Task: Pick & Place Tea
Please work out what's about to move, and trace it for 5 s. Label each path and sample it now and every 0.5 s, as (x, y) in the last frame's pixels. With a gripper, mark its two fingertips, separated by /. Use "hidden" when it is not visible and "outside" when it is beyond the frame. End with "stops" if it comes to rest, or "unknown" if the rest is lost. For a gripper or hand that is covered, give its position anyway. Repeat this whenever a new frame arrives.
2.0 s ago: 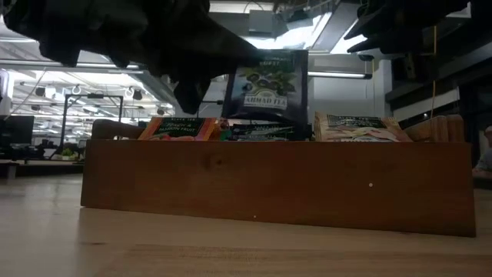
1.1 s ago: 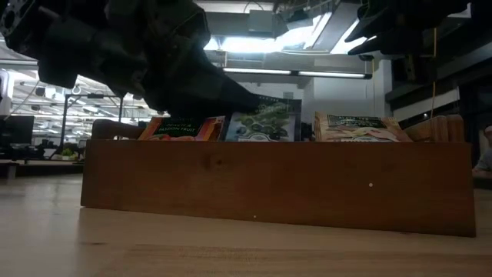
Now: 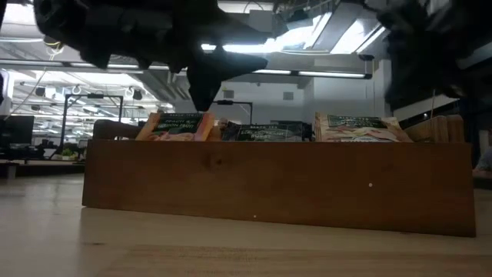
left gripper: (271, 36)/(268, 62) (268, 71)/(265, 85) (259, 74)/(258, 88) (252, 78)/(252, 91) (253, 81)/(252, 93) (262, 82)/(261, 94) (272, 84)/(270, 95) (285, 99)/(281, 111) (285, 119)/(278, 127) (287, 125)/(278, 134) (284, 137)/(273, 144)
right gripper: (378, 17)/(387, 38) (411, 123)/(423, 127) (398, 136)/(411, 138) (385, 144)/(398, 145) (372, 135)/(384, 137) (366, 125)/(374, 127) (359, 114)/(365, 117) (381, 129)/(388, 132) (377, 146)/(387, 151) (372, 147)/(383, 152) (361, 150)/(372, 155)

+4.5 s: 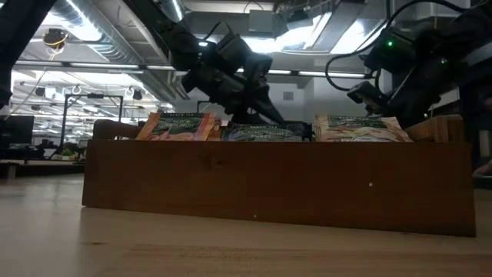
left gripper: (287, 125)/(278, 134) (284, 137)/(273, 144) (280, 148)/(268, 153) (276, 151)/(266, 156) (275, 152)/(264, 157) (274, 153)/(263, 158) (273, 153)/(262, 158) (273, 153)/(262, 157) (273, 152)/(262, 157) (275, 137)/(266, 146) (271, 105)/(265, 116)
right gripper: (372, 147)/(383, 152) (361, 150)/(372, 155) (352, 152)/(362, 158) (349, 153)/(359, 158) (346, 153)/(355, 158) (343, 154)/(352, 158) (331, 142)/(337, 147) (335, 143)/(342, 150) (332, 151)/(336, 155) (329, 137)/(331, 140) (318, 107)/(320, 110)

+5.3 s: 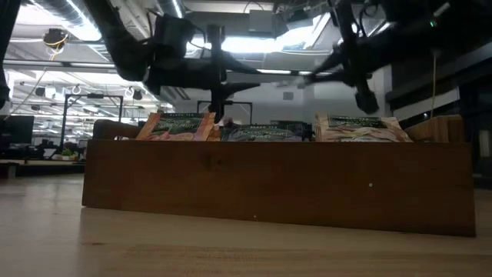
purple blackcurrant tea packet: (293, 82) (279, 56) (274, 52) (278, 45) (282, 37) (269, 49) (244, 74) (249, 97) (254, 121) (254, 142) (254, 142)
left gripper: (262, 73)/(261, 85) (264, 52)/(264, 72) (269, 40)/(269, 57) (270, 36)/(270, 48) (272, 32)/(270, 39) (257, 41)/(257, 42) (233, 58)/(234, 53) (239, 82)/(241, 76) (244, 105)/(247, 99) (249, 102)/(254, 95) outside
right gripper: (304, 78)/(306, 82) (292, 54)/(293, 59) (289, 48)/(291, 53) (320, 38)/(320, 50) (351, 27)/(350, 47) outside outside outside outside outside outside

